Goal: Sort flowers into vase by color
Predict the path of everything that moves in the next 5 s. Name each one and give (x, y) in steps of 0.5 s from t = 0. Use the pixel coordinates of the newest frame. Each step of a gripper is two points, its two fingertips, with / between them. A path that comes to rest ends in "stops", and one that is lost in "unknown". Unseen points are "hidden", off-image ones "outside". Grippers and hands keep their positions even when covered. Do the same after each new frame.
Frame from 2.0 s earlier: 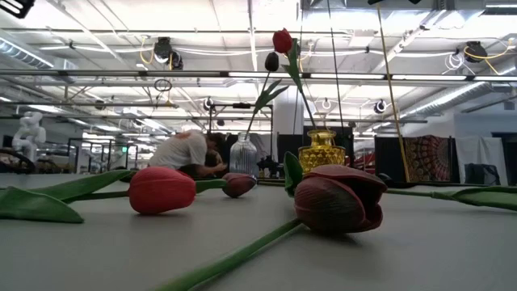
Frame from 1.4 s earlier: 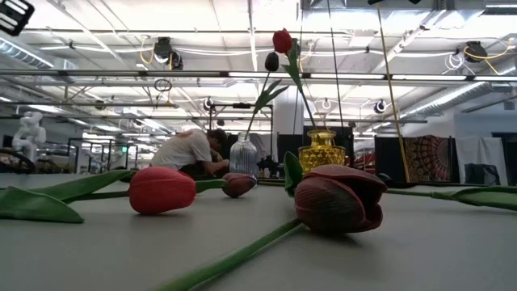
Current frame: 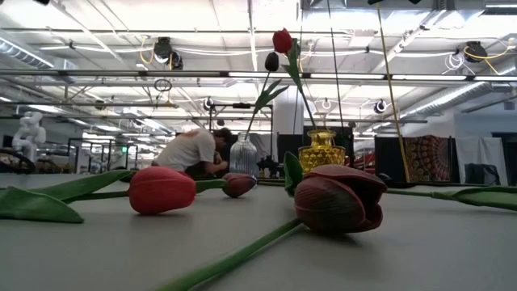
robot's left gripper: outside outside outside outside (173, 14)/(166, 2) (197, 60)/(193, 51) (187, 95)/(185, 88) (180, 122)/(178, 113) (184, 143)/(182, 138) (179, 170)/(174, 166) (183, 180)/(179, 177)

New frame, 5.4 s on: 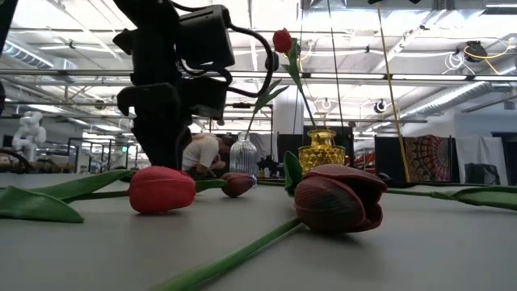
dark red tulip: (165, 185) (162, 185) (159, 184) (156, 184) (154, 184) (157, 179) (167, 152) (160, 98) (153, 44) (131, 10) (104, 7)
robot's left gripper: (177, 188)/(173, 187) (177, 188)/(174, 187) (178, 187)/(175, 188) (177, 193)/(175, 194) (172, 194)/(172, 194) (168, 192)/(168, 192) (195, 154)/(195, 154) (225, 93)/(225, 93) (207, 24)/(207, 24) outside outside

